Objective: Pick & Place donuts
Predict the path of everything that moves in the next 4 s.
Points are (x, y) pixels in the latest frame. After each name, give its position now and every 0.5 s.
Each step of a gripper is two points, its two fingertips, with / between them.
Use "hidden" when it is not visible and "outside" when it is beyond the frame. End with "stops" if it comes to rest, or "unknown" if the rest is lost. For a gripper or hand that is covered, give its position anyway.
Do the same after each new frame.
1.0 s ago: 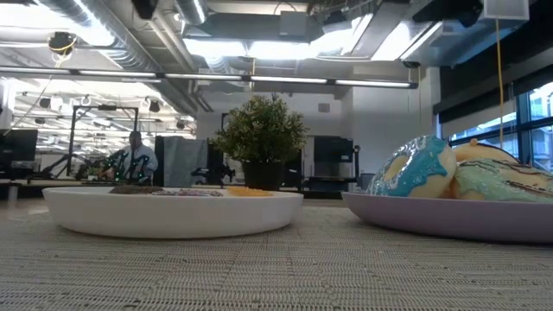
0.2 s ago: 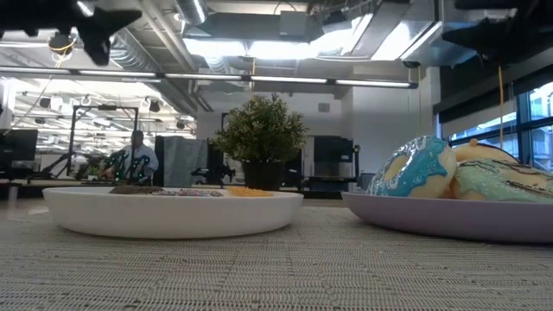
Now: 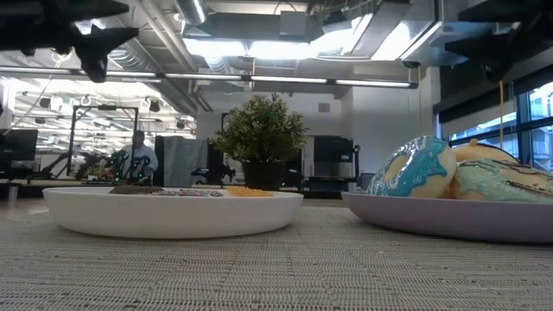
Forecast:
robot's left gripper: (139, 29)/(129, 9) (145, 61)/(140, 45) (150, 73)/(146, 59) (152, 82)/(150, 72) stops
robot's right gripper: (456, 20)/(444, 47) (460, 40)/(450, 63) (456, 55)/(447, 78) (457, 55)/(447, 77) (456, 53)/(443, 74) (455, 63)/(443, 76) stops

